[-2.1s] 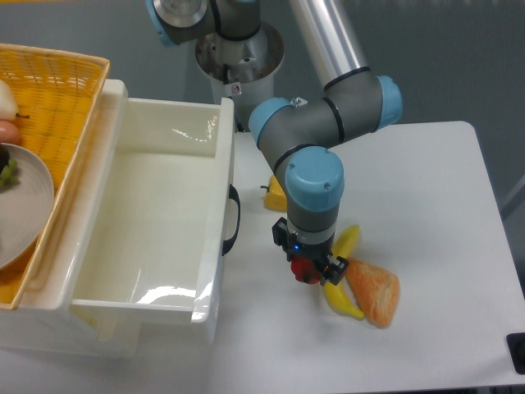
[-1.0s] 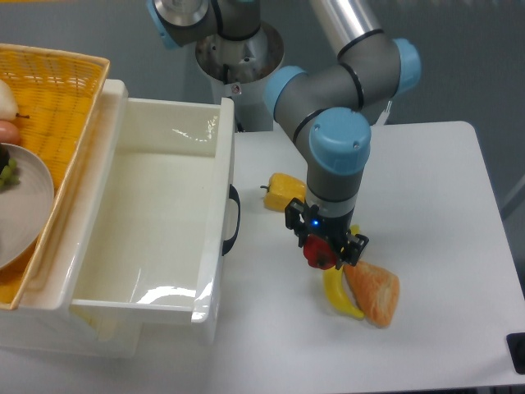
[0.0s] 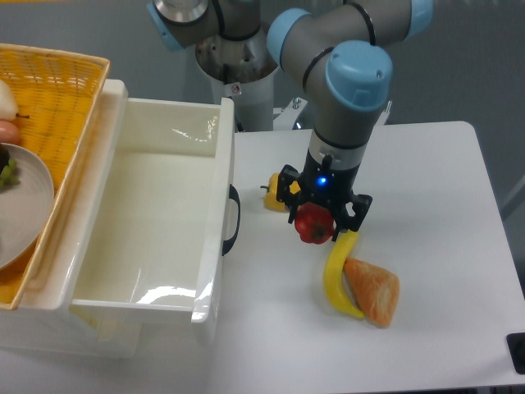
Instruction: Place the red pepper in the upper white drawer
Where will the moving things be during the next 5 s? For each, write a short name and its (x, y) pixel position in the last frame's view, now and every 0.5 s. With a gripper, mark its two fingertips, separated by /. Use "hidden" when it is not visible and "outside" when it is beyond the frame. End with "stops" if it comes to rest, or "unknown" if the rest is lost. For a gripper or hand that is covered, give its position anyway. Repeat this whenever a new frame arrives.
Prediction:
red pepper: (314, 222) (296, 215) (271, 206) (241, 196) (208, 188) (178, 184) (169, 183) (166, 183) (163, 184) (159, 187) (158, 188)
gripper: (310, 231)/(310, 231) (291, 225)/(291, 225) (263, 217)/(263, 217) (236, 205)/(236, 205) (200, 198)/(200, 198) (169, 193)/(169, 193) (164, 194)/(164, 194) (161, 191)/(161, 191) (157, 193)/(157, 193) (155, 197)/(154, 196) (154, 197)/(153, 196)

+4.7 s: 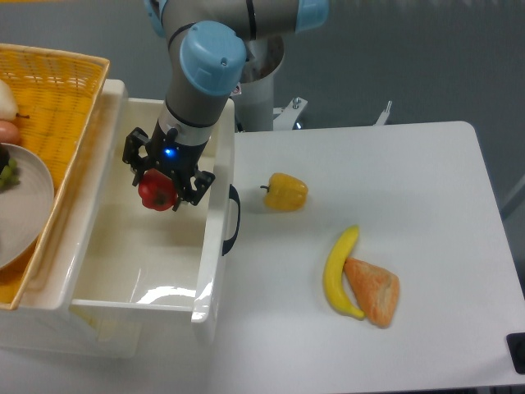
red pepper: (158, 188) (157, 189) (154, 190) (151, 192) (152, 193) (153, 193) (152, 193) (149, 194) (147, 195) stops
gripper: (154, 197)/(153, 196) (155, 197)/(152, 195) (148, 199)/(145, 197) (147, 201)/(144, 199) (149, 202)/(146, 200) (153, 204)/(142, 197) (155, 205)/(141, 196) (158, 207)/(136, 193) (156, 209)/(132, 193) (158, 211)/(130, 193) (160, 211)/(128, 189)

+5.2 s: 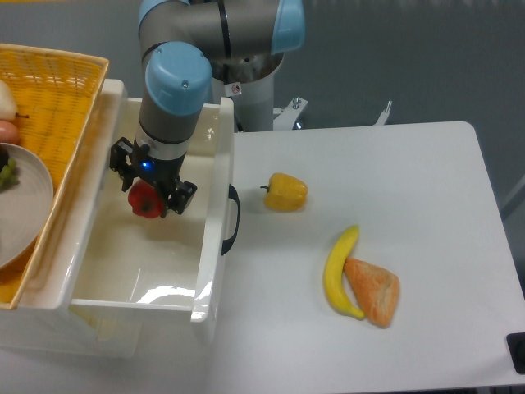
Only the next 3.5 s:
red pepper: (148, 198) (162, 205) stops
gripper: (161, 211)/(127, 188) (164, 212)/(126, 186) (167, 211)/(132, 188) (173, 207)/(137, 184) (190, 189)/(153, 165) (227, 173)/(189, 149) (281, 173)/(243, 148) (313, 178)/(268, 151)

